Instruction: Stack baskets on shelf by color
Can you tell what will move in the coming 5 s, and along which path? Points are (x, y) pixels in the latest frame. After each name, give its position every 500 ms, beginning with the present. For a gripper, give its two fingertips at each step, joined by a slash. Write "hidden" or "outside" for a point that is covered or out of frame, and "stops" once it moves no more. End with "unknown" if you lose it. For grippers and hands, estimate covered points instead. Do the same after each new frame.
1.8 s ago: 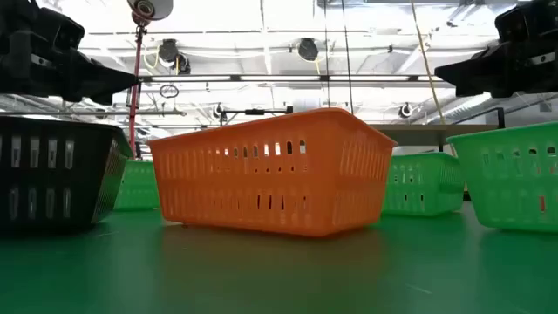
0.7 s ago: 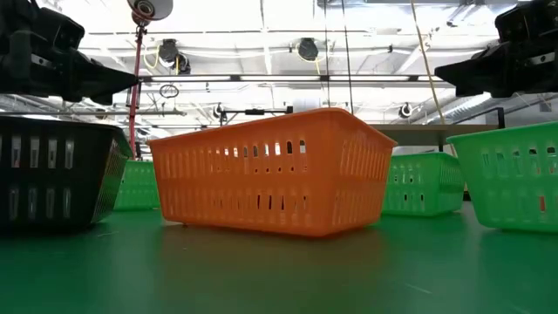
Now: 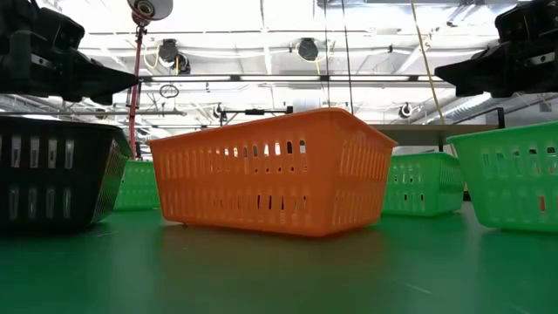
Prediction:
robot's left gripper: (137, 80)/(135, 79) (137, 80)/(135, 79) (137, 80)/(135, 79) (137, 80)/(135, 79) (137, 80)/(135, 79) (137, 80)/(135, 79) (137, 59)/(135, 56) outside outside outside outside
robot's right gripper: (438, 81)/(438, 81) (438, 81)/(438, 81) (438, 81)/(438, 81) (438, 81)/(438, 81) (438, 81)/(438, 81) (438, 81)/(438, 81) (438, 81)/(438, 81) (438, 81)/(438, 81) (438, 73)/(438, 73) (434, 42)/(434, 42) outside

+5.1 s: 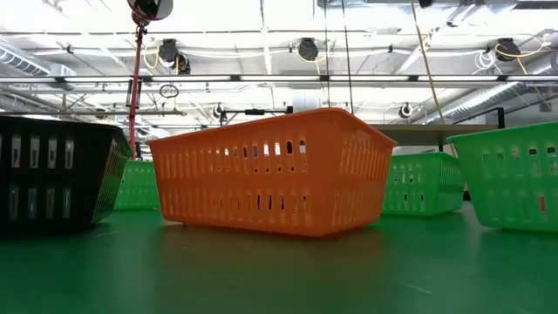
green plastic basket: (133, 185) (133, 185) (133, 185) (133, 185) (134, 181) (162, 110) (236, 25) (292, 10) (312, 12) (318, 35) (316, 78)
robot's left gripper: outside (192, 18)/(189, 12) (164, 105)/(159, 98) (139, 153)/(132, 152) (131, 174)/(129, 176) (134, 86)/(134, 86) outside outside outside (319, 12)/(320, 12) (319, 67)/(320, 67)
robot's right gripper: outside (372, 0)/(372, 0) (368, 12)/(368, 12) (369, 15)/(369, 15) (369, 15)/(369, 15) (370, 15)/(370, 16) (378, 31)/(378, 32) (388, 33)/(388, 33) (395, 31)/(395, 31) stops

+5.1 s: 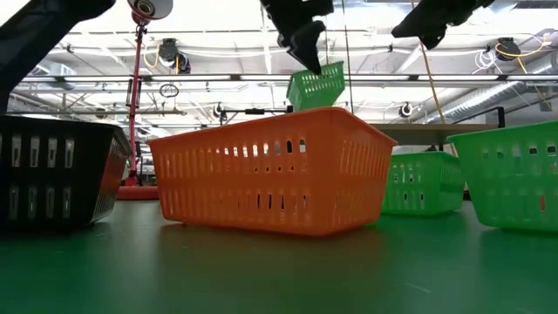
green plastic basket: (316, 87) (313, 97) (316, 106) (316, 107) stops
robot's left gripper: (319, 74)/(320, 74) (315, 86)/(316, 86) (317, 96)/(317, 97) (316, 100)/(318, 102) (312, 57)/(316, 56) (308, 58)/(309, 57) (265, 63)/(265, 61) (240, 92)/(239, 90) (235, 93)/(233, 91) stops
robot's right gripper: (395, 30)/(395, 31) (395, 31)/(395, 31) (395, 31)/(395, 31) (395, 31)/(395, 31) (392, 33)/(392, 33) (407, 35)/(407, 35) (467, 39)/(466, 40) outside outside outside outside

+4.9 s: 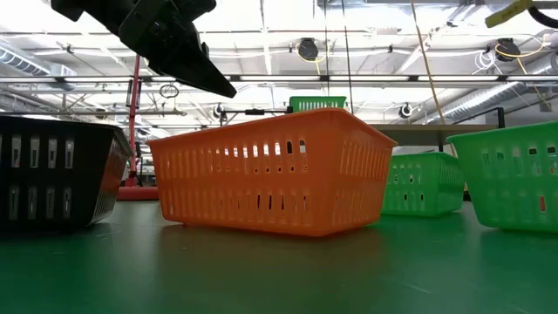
orange plastic basket: hidden hidden (478, 52) (405, 61) (382, 71) (382, 81) (384, 98) (383, 105) (380, 110) stops
robot's left gripper: (236, 93)/(234, 91) (237, 91)/(235, 89) (237, 91)/(235, 89) (237, 92)/(235, 90) (234, 92)/(232, 90) (233, 90)/(230, 87) (233, 86)/(231, 82) (233, 83)/(230, 79) (233, 83)/(230, 79) (231, 81)/(227, 78) (203, 62)/(195, 56)
robot's right gripper: outside outside (516, 28)/(515, 29) (403, 38)/(403, 38) (390, 52)/(389, 52) (389, 65)/(389, 65) (389, 82)/(389, 82) (386, 93)/(386, 93) (384, 100)/(384, 99) (384, 94)/(382, 93) (389, 39)/(388, 42)

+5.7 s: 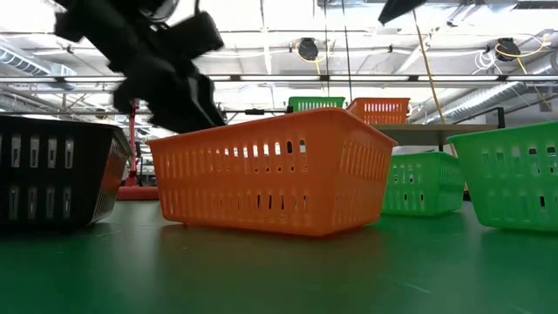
black plastic basket: hidden hidden (277, 160) (280, 121) (284, 115) (289, 115) (334, 83) (390, 42) (420, 25) (434, 14) (431, 17)
robot's left gripper: (235, 142)/(227, 148) (242, 171)/(238, 175) (247, 155)/(246, 155) (247, 102)/(247, 102) (253, 100)/(252, 100) (266, 83)/(264, 83) (255, 53)/(244, 44) (243, 78)/(232, 73) (252, 82)/(243, 77) (263, 70)/(256, 62) (280, 44)/(272, 34)
robot's right gripper: (387, 17)/(380, 24) (378, 23)/(372, 29) outside/(328, 8) (310, 50)/(311, 59) (306, 78)/(306, 85) (305, 90)/(305, 90) (359, 56)/(358, 57) (421, 14)/(420, 14) (450, 6)/(450, 6) (456, 3)/(456, 3) outside

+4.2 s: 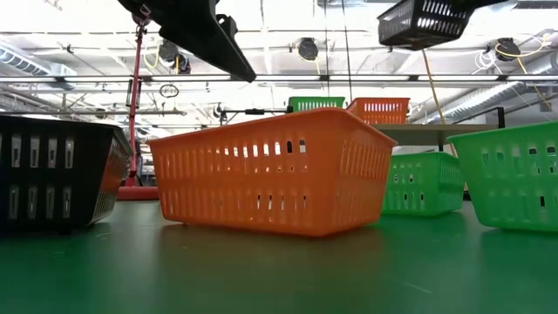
black plastic basket: (425, 19) (440, 11) (425, 20) (417, 48) (419, 74) (436, 97) (439, 107) (440, 111) stops
robot's left gripper: (255, 79)/(246, 73) (269, 63)/(262, 54) (282, 41)/(274, 31) (289, 30)/(279, 23) (282, 38)/(272, 30) (272, 39)/(259, 29) (270, 33)/(255, 21) stops
robot's right gripper: (450, 8)/(450, 7) outside (442, 9)/(442, 9) (417, 28)/(417, 28) (430, 57)/(429, 57) (453, 80)/(453, 80) (451, 90)/(451, 90) (459, 99)/(457, 98) (457, 95)/(452, 94) (459, 98)/(454, 97) (458, 86)/(455, 85)

